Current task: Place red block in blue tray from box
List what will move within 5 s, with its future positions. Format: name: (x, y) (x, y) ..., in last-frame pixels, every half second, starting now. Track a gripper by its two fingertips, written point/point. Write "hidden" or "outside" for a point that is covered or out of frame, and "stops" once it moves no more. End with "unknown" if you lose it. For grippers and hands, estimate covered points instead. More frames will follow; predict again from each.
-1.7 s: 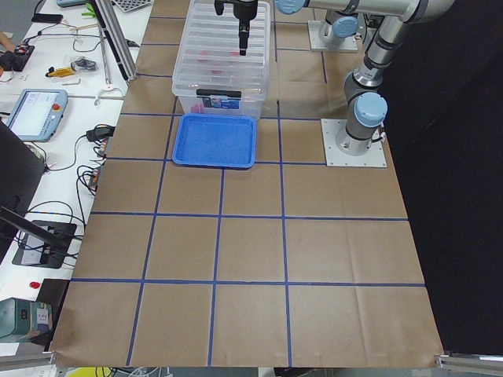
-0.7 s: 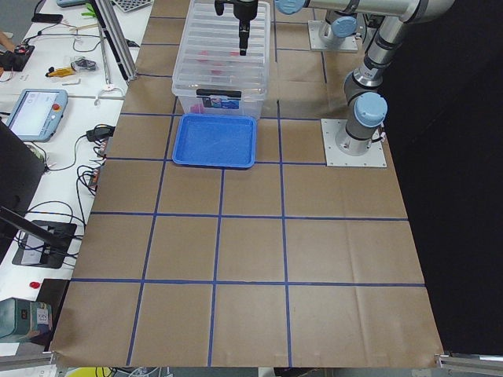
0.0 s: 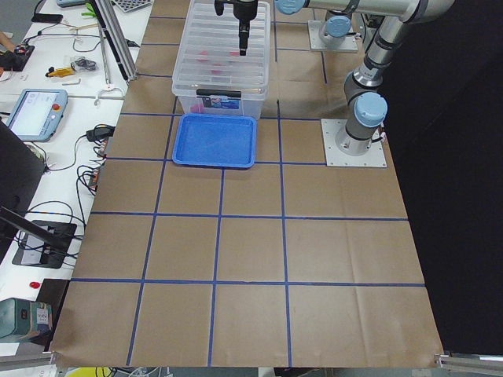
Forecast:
clear plastic box lid: (223, 44) (223, 43) (223, 42) (223, 42) (224, 40) (224, 39) (224, 37) (225, 33) (226, 30) (226, 26) (227, 23)
robot's left gripper: (243, 56)/(243, 40) (242, 56)/(243, 40) (242, 56)/(242, 40) (242, 56)/(243, 40) (242, 57)/(243, 40) (242, 56)/(243, 40) (242, 56)/(243, 40) (242, 56)/(243, 40) (240, 54)/(242, 38) (239, 55)/(247, 40) (238, 52)/(254, 40)
robot's right gripper: outside outside (235, 1)/outside (238, 5)/outside (238, 6)/outside (238, 5)/outside (237, 3)/outside outside outside outside outside

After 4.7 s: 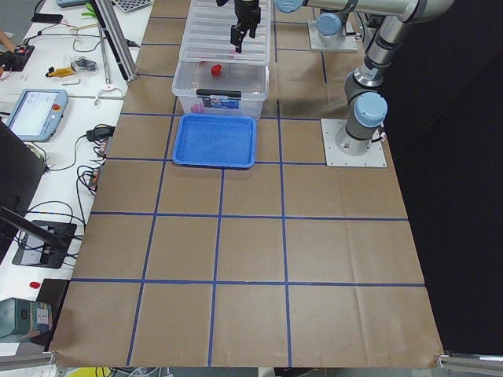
red block: hidden hidden hidden hidden hidden hidden hidden hidden hidden (223, 86) (222, 75)
robot's left gripper: (239, 53)/(251, 40) (237, 52)/(255, 43) (235, 59)/(257, 54) (224, 68)/(246, 66) (213, 79)/(234, 78) (215, 91)/(234, 90) (220, 97)/(238, 96) (221, 100)/(237, 100) (223, 100)/(232, 100) (220, 92)/(227, 92) (218, 75)/(226, 75)

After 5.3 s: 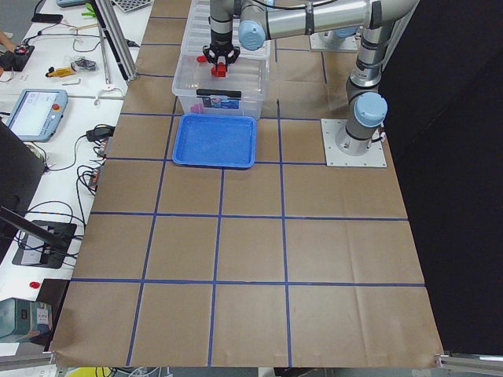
red block: (221, 70) (221, 91) (220, 112) (221, 129) (224, 137) (225, 140) stops
robot's left gripper: (218, 72)/(226, 72) (214, 93)/(222, 93) (215, 112)/(223, 112) (219, 131)/(227, 132) (223, 138)/(230, 138) (223, 140)/(230, 140) (222, 140)/(230, 140) (216, 137)/(232, 137) (215, 123)/(234, 121) (217, 93)/(239, 86) (218, 63)/(237, 52)

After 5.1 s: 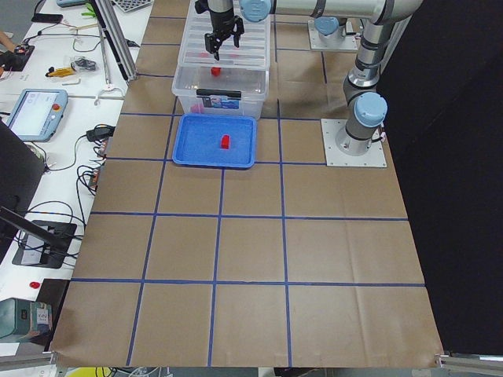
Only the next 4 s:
clear plastic box lid: (226, 28) (225, 32) (224, 35) (224, 38) (224, 41) stops
robot's left gripper: (219, 60)/(236, 48) (226, 51)/(233, 35) (231, 45)/(234, 28) stops
robot's right gripper: outside outside outside outside (240, 3)/outside outside outside outside outside

